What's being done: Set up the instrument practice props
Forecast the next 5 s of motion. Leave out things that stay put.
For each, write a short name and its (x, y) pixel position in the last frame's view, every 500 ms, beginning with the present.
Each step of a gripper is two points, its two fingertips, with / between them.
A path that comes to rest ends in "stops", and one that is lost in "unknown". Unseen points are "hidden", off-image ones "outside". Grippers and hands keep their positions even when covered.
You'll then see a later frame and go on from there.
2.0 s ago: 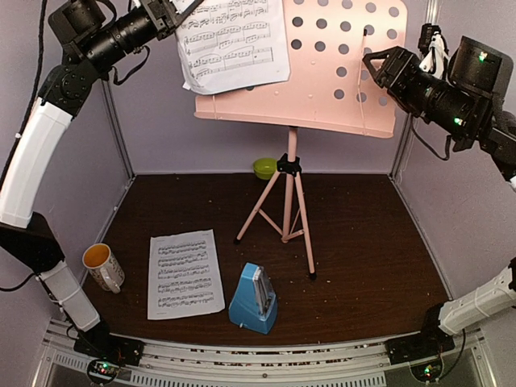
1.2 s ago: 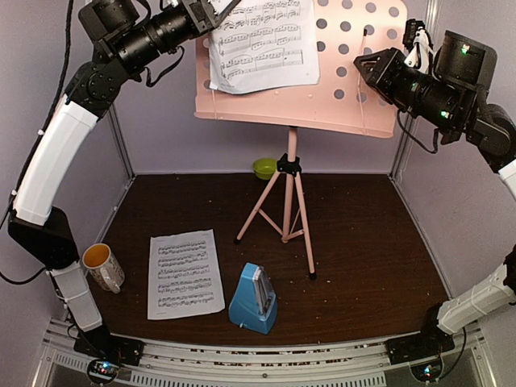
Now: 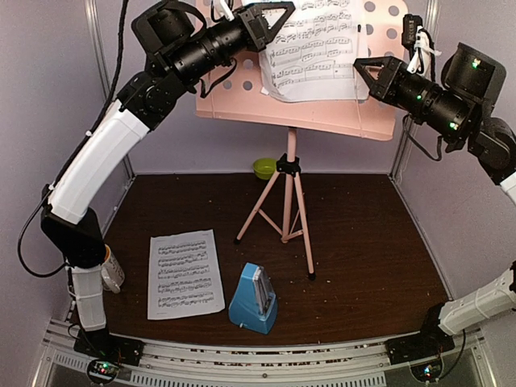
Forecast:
sheet music page: (312, 44) (325, 57) (322, 62) (316, 66) (312, 65) (315, 56) (323, 41) (330, 45) (337, 53) (347, 55) (345, 56)
robot's left gripper: (291, 7)/(292, 7) (299, 22)/(312, 21) (286, 21)/(298, 21) (289, 34)/(301, 34) (288, 51)/(293, 51) (296, 34)/(296, 34) (298, 16)/(299, 16) (311, 27)/(313, 30) (309, 31)/(321, 43) (282, 28)/(304, 46) (270, 37)/(296, 58)
robot's right gripper: (356, 63)/(356, 63) (359, 64)/(359, 64) (364, 65)/(365, 65) (365, 65)/(365, 65) (365, 65)/(365, 65) (363, 65)/(363, 65) (362, 66)/(362, 66) (362, 66)/(362, 66) (361, 66)/(361, 66) (360, 67)/(360, 67) (352, 72)/(364, 76)

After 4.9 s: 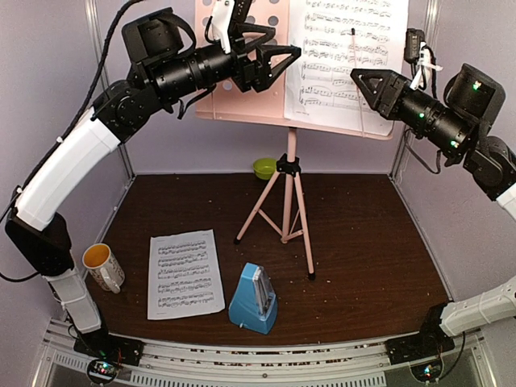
sheet music page: (185, 275) (185, 275) (185, 275) (185, 275) (185, 275) (194, 280) (196, 279) (193, 284) (191, 275) (180, 223) (190, 197)
robot's left gripper: (274, 32)/(299, 52) (219, 82)/(243, 98) (157, 156)/(179, 146) (156, 235)/(178, 223) (144, 256)/(167, 244) (164, 246)/(181, 237) (187, 253)/(199, 243) (184, 265)/(196, 251) (182, 258)/(184, 256) (173, 197)/(174, 197) (184, 195)/(184, 195)
robot's right gripper: (353, 72)/(362, 75) (371, 65)/(388, 72) (381, 125)/(398, 127) (368, 193)/(388, 193) (354, 207)/(374, 206) (348, 209)/(369, 208) (343, 208)/(365, 206) (344, 207)/(366, 205) (343, 205)/(364, 203) (346, 182)/(363, 183) (342, 173)/(357, 173)

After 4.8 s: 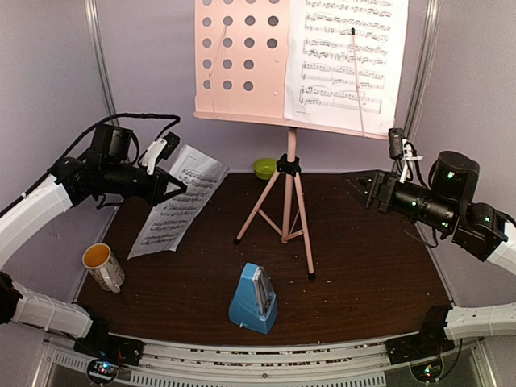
sheet music page: (178, 202) (212, 186) (251, 157) (285, 132) (309, 124) (356, 95) (356, 80) (355, 69) (345, 56) (327, 45) (301, 42)
robot's left gripper: (184, 188)/(184, 188) (198, 175)/(198, 175) (222, 129)/(222, 130) (251, 103)/(251, 104) (265, 92)/(265, 94) (227, 51)/(237, 54) (201, 36)/(218, 36) (212, 52)/(231, 53) (216, 61)/(228, 61) (222, 58)/(223, 58) (227, 55)/(228, 56)
robot's right gripper: (342, 177)/(358, 177) (345, 173)/(358, 170) (360, 182)/(371, 168) (334, 169)/(342, 152) (351, 120)/(351, 120) (400, 79)/(401, 79) (396, 44)/(396, 44) (394, 44)/(395, 45) (376, 31)/(377, 31) (366, 9)/(366, 9) (339, 5)/(339, 5)

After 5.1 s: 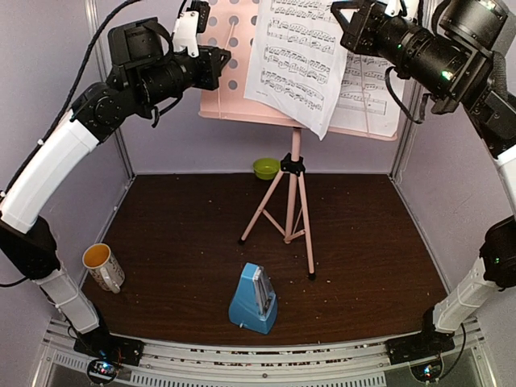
sheet music page: (353, 56) (356, 57) (361, 58) (364, 58) (364, 58) (364, 58) (364, 58) (365, 59) (367, 59) (367, 59) (355, 57)
sheet music page: (298, 42) (279, 44) (269, 46) (261, 47) (260, 46) (261, 46) (262, 46) (260, 46) (259, 46) (258, 45) (252, 47)
robot's left gripper: (228, 56)/(229, 56) (231, 54)/(232, 54) (236, 53)/(237, 53) (238, 51)/(239, 52) (239, 51)/(239, 52) (239, 52)/(240, 52) (239, 51)/(240, 51) (240, 50)/(241, 51) (242, 50)/(243, 50) (243, 50)/(244, 51) (238, 51)/(248, 55)
robot's right gripper: (335, 6)/(335, 6) (311, 11)/(312, 11) (301, 12)/(301, 11) (288, 15)/(289, 15) (284, 14)/(294, 14) (284, 20)/(301, 19) (305, 23)/(313, 22) (300, 25)/(301, 25) (297, 26)/(298, 25) (291, 25)/(297, 25) (290, 24)/(315, 24)

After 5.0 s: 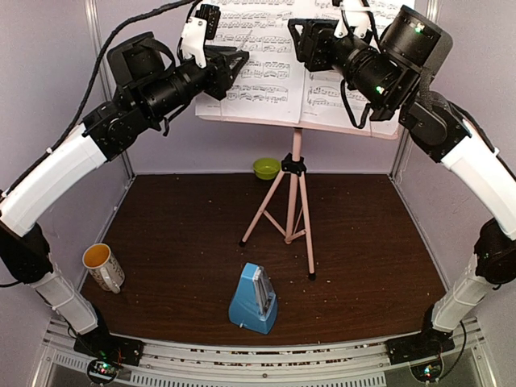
sheet music page: (252, 48) (239, 42) stops
blue metronome: (254, 300) (254, 300) (254, 300) (254, 300) (254, 300) (254, 300) (254, 300) (254, 300) (259, 294) (270, 280) (272, 278)
robot's left gripper: (237, 51)/(248, 56) (226, 50)/(248, 58) (188, 45)/(216, 53) (143, 87)/(169, 85) (142, 170)/(167, 168) (165, 234)/(187, 235) (186, 257)/(205, 264) (211, 293)/(221, 312) (232, 286)/(244, 303) (234, 265)/(246, 279) (226, 269)/(239, 286)
robot's right gripper: (290, 23)/(316, 23) (289, 21)/(323, 21) (283, 24)/(324, 20) (315, 69)/(347, 59) (329, 180)/(348, 151) (310, 261)/(329, 231) (304, 281)/(326, 256) (288, 305)/(303, 275) (286, 305)/(301, 273) (281, 290)/(300, 260) (266, 262)/(296, 240)

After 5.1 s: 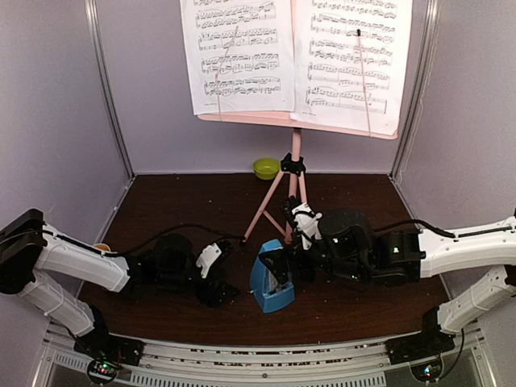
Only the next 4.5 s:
robot's left gripper: (227, 274)/(240, 292) (227, 284)/(242, 311) (241, 285)/(258, 313) (244, 287)/(264, 315) (250, 291)/(269, 316) (250, 291)/(266, 312) (251, 292)/(266, 311) (233, 280)/(256, 306) (211, 277)/(236, 296) (201, 278)/(223, 290)
robot's right gripper: (260, 258)/(292, 237) (257, 251)/(285, 237) (259, 248)/(278, 240) (262, 246)/(277, 240) (263, 245)/(278, 240) (263, 245)/(278, 240) (263, 244)/(278, 240) (253, 241)/(289, 229) (306, 255)/(326, 245) (296, 280)/(301, 276)

